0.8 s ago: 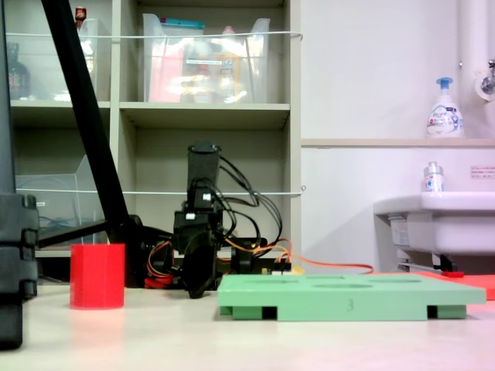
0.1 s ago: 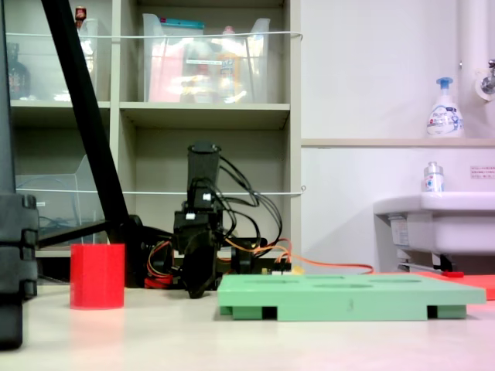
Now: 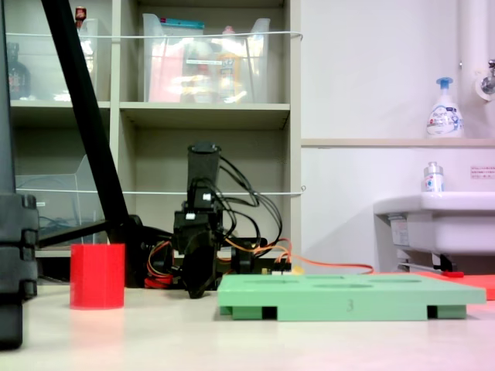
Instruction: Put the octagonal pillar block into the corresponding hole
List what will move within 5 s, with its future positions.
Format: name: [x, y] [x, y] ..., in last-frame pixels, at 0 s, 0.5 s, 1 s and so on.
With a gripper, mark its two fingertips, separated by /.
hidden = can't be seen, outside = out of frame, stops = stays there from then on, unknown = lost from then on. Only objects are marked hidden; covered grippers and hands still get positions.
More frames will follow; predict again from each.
red octagonal block: [97, 276] [97, 276] [97, 276] [97, 276] [97, 276] [96, 275] [99, 269] [160, 232] [266, 211] [308, 247] [333, 251]
black robot gripper: [193, 297]/[198, 296] [167, 258]/[200, 261] [139, 214]/[190, 222] [95, 191]/[161, 216] [49, 217]/[136, 263] [54, 245]/[130, 271] [67, 255]/[133, 267] [136, 215]/[198, 226] [238, 193]/[302, 202] [279, 229]/[345, 230] [301, 235]/[369, 230]

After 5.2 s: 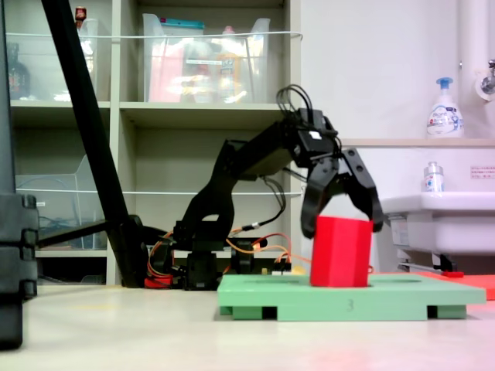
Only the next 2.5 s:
red octagonal block: [341, 252] [346, 267] [341, 278] stops
black robot gripper: [308, 237]/[377, 230] [306, 247]/[383, 248] [282, 243]/[382, 262] outside [202, 284]/[208, 284] [204, 291]/[210, 290]

